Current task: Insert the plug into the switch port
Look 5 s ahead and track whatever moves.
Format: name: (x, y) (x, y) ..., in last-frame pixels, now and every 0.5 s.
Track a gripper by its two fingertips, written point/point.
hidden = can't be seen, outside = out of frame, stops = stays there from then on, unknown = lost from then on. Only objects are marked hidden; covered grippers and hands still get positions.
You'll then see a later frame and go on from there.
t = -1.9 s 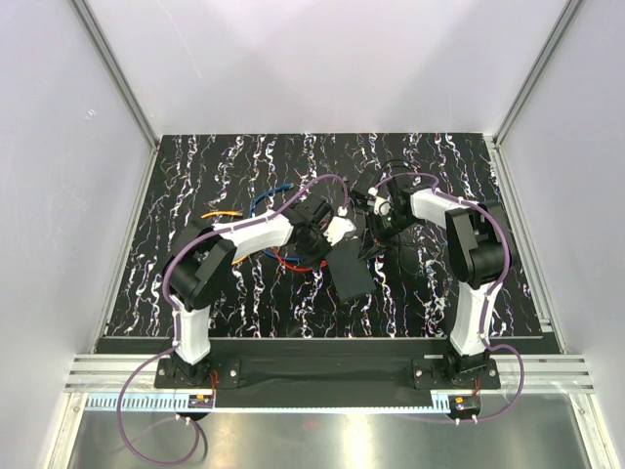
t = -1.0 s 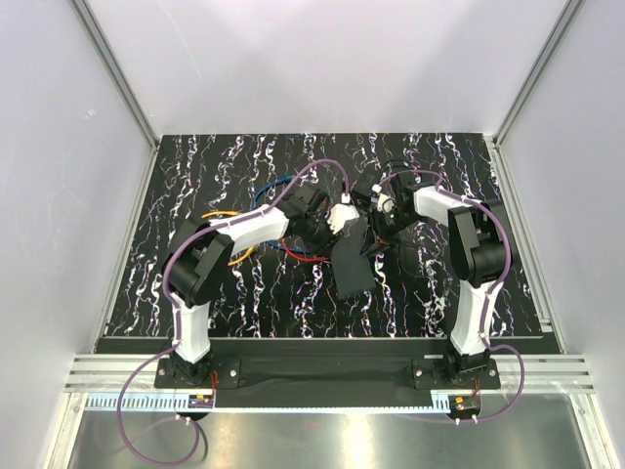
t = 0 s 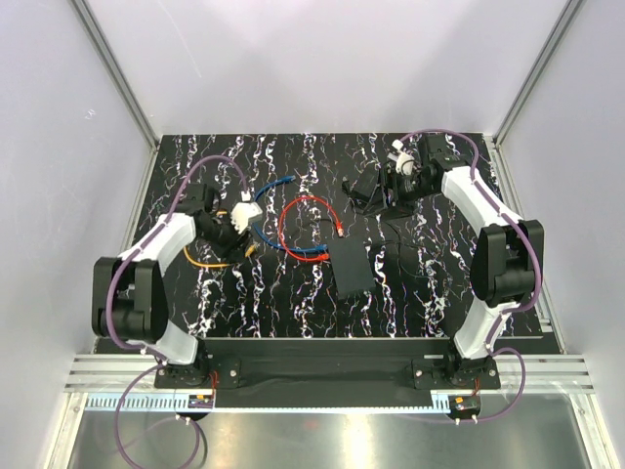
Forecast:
yellow ethernet cable: (212, 239) (212, 239) (212, 240) (221, 267) (224, 273) (225, 273) (225, 274) (233, 273) (242, 272) (251, 271) (256, 268)
robot's left gripper: (237, 249)/(244, 260) (240, 249)/(244, 254) (242, 252)/(242, 252) (246, 279)/(247, 281) (244, 235)/(248, 243) (242, 232)/(244, 241) (249, 270)/(251, 282) (256, 284)/(259, 294) (265, 293)/(265, 293) (278, 285)/(278, 285) (283, 280)/(283, 280)
robot's right gripper: (365, 214)/(380, 218) (364, 210)/(376, 213) (363, 207)/(373, 211) (357, 206)/(366, 209) (358, 209)/(367, 213) (358, 216)/(368, 219) (359, 223)/(369, 227) (359, 223)/(368, 227) (349, 229)/(356, 231) (308, 244)/(313, 245) (291, 262)/(295, 262)

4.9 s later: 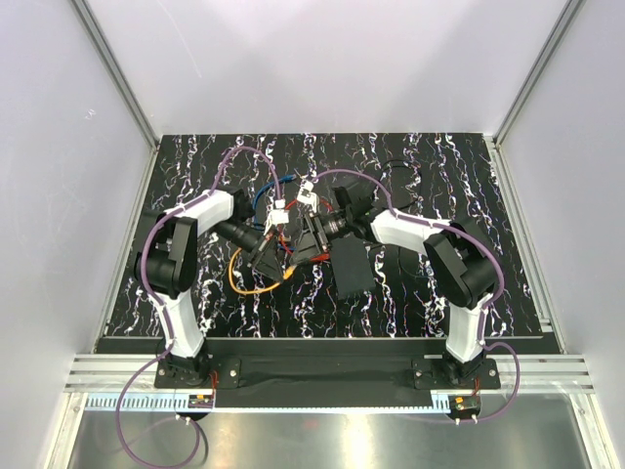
yellow ethernet cable: (256, 268) (256, 268) (257, 269) (257, 270) (256, 271) (256, 269) (258, 265) (263, 258) (274, 251) (287, 256) (287, 254)
robot's left gripper: (283, 280)/(283, 280) (283, 279)/(283, 279) (283, 278)/(283, 280) (258, 257)/(263, 267) (268, 270)/(274, 280) (277, 269)/(282, 277) (284, 278)/(284, 278) (285, 279)/(285, 279) (305, 269)/(305, 269) (314, 278)/(314, 278) (315, 276)/(315, 276)
robot's right gripper: (291, 262)/(295, 261) (290, 266)/(293, 264) (291, 264)/(291, 264) (291, 263)/(291, 263) (292, 266)/(292, 266) (293, 263)/(293, 263) (294, 264)/(294, 264) (321, 251)/(329, 256) (359, 246)/(371, 247) (359, 253)/(368, 254) (360, 253)/(366, 254)

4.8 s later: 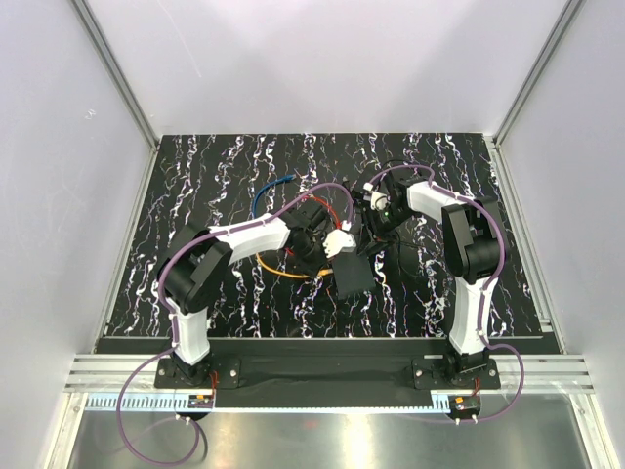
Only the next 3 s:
robot's left gripper: (315, 276)/(315, 276) (315, 276)/(315, 276) (316, 274)/(316, 274) (317, 275)/(317, 275) (319, 281)/(319, 281) (318, 277)/(318, 277) (307, 264)/(309, 270)

